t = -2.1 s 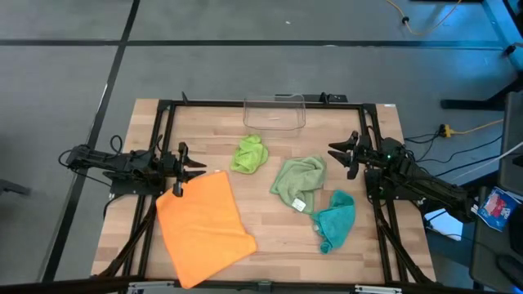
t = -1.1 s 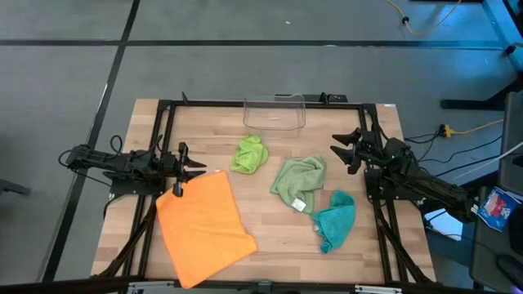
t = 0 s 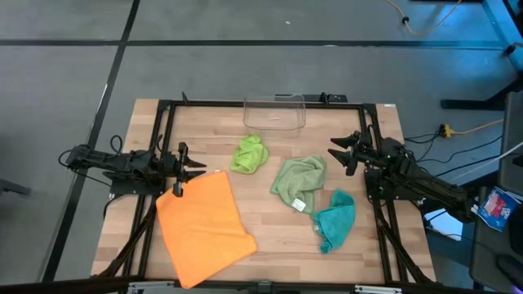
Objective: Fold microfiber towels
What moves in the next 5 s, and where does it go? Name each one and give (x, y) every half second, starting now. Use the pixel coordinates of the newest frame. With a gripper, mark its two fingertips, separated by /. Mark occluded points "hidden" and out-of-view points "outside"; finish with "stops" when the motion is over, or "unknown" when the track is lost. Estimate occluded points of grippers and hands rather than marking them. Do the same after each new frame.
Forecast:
robot's left gripper: (207, 167)/(206, 172) (207, 167)/(206, 172) (207, 167)/(206, 171) (204, 164)/(204, 168) (204, 164)/(204, 169) (205, 164)/(204, 169) (207, 167)/(206, 172) (206, 160)/(207, 165) (205, 153)/(206, 158) stops
robot's right gripper: (327, 151)/(330, 140) (327, 151)/(330, 141) (327, 151)/(330, 140) (344, 162)/(337, 148) (323, 167)/(319, 151) (283, 186)/(278, 170) (269, 216)/(260, 203) (250, 223)/(240, 210) (260, 245)/(247, 236) (264, 253)/(250, 245) (254, 250)/(242, 243)

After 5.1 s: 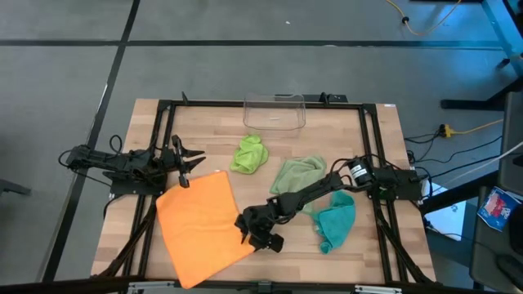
orange microfiber towel: (203, 227) (202, 226) (200, 224) (204, 205) (221, 195) (223, 193) stops
robot's left gripper: (205, 153)/(206, 158) (205, 153)/(206, 158) (205, 153)/(206, 158) (204, 164)/(203, 168) (212, 173)/(211, 178) (236, 190)/(234, 195) (251, 200)/(251, 205) (260, 207)/(260, 212) (259, 202)/(261, 211) (261, 205)/(262, 215) (265, 209)/(265, 213)
robot's right gripper: (253, 248)/(241, 241) (249, 240)/(246, 238) (242, 227)/(242, 227) (245, 185)/(245, 185) (251, 164)/(251, 164) (252, 160)/(252, 159) (255, 161)/(255, 160) stops

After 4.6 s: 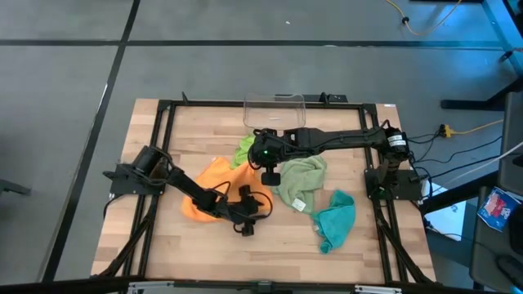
orange microfiber towel: (226, 193) (225, 189) (224, 186) (223, 183) (231, 173) (239, 163) (242, 158) (236, 157) (236, 175) (235, 198) (234, 221)
lime green microfiber towel: (249, 154) (249, 153) (249, 153) (249, 153) hidden hidden hidden hidden (261, 154) stops
robot's left gripper: (264, 206)/(265, 215) (264, 210)/(264, 212) (251, 203)/(251, 203) (235, 183)/(235, 183) (224, 161)/(224, 161) (215, 145)/(215, 145) (211, 141)/(211, 141) (196, 140)/(196, 141) (200, 159)/(200, 159) (199, 188)/(199, 188) (205, 216)/(205, 216)
robot's right gripper: (257, 162)/(256, 161) (261, 163)/(261, 162) (269, 160)/(269, 160) (262, 154)/(262, 153) (266, 146)/(266, 146) (269, 136)/(269, 135) (276, 135)/(276, 135) (273, 148)/(273, 148) (268, 172)/(268, 171) (270, 197)/(270, 196) (270, 226)/(270, 226)

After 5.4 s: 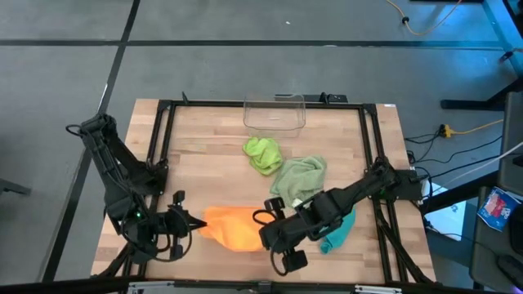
orange microfiber towel: (238, 228) (240, 234) (240, 238) (241, 237) (241, 233) stops
robot's left gripper: (206, 225)/(206, 225) (202, 236)/(202, 236) (206, 250)/(206, 250) (208, 253)/(208, 253) (214, 237)/(214, 237) (214, 227)/(214, 227) (216, 219)/(216, 220) (215, 206)/(216, 212) stops
robot's right gripper: (269, 242)/(268, 241) (270, 258)/(270, 258) (268, 263)/(268, 262) (267, 255)/(267, 255) (265, 238)/(265, 238) (265, 231)/(266, 231) (262, 221)/(263, 220) (267, 218)/(271, 210) (274, 231)/(277, 223) (276, 240)/(277, 232) (277, 240)/(277, 232)

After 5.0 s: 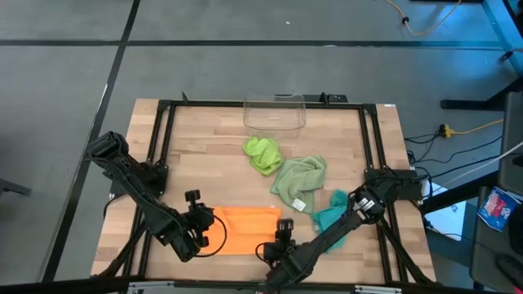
orange microfiber towel: (241, 230) (241, 230) (241, 230) (241, 230) (241, 230) (241, 230) (241, 230) (241, 230) (241, 233) (241, 239) (240, 246)
robot's left gripper: (214, 210)/(215, 215) (215, 211)/(216, 216) (215, 211)/(216, 216) (215, 211)/(216, 216) (212, 207)/(213, 212) (213, 210)/(215, 215) (216, 208)/(216, 210) (216, 218)/(216, 218) (213, 237)/(213, 237) (205, 262)/(205, 262) (204, 272)/(204, 272)
robot's right gripper: (277, 240)/(277, 232) (274, 235)/(274, 227) (274, 233)/(274, 230) (269, 225)/(269, 224) (269, 224)/(269, 224) (269, 225)/(269, 224) (269, 225)/(269, 224) (268, 226)/(268, 225) (269, 251)/(269, 251) (276, 268)/(276, 268) (282, 291)/(282, 291)

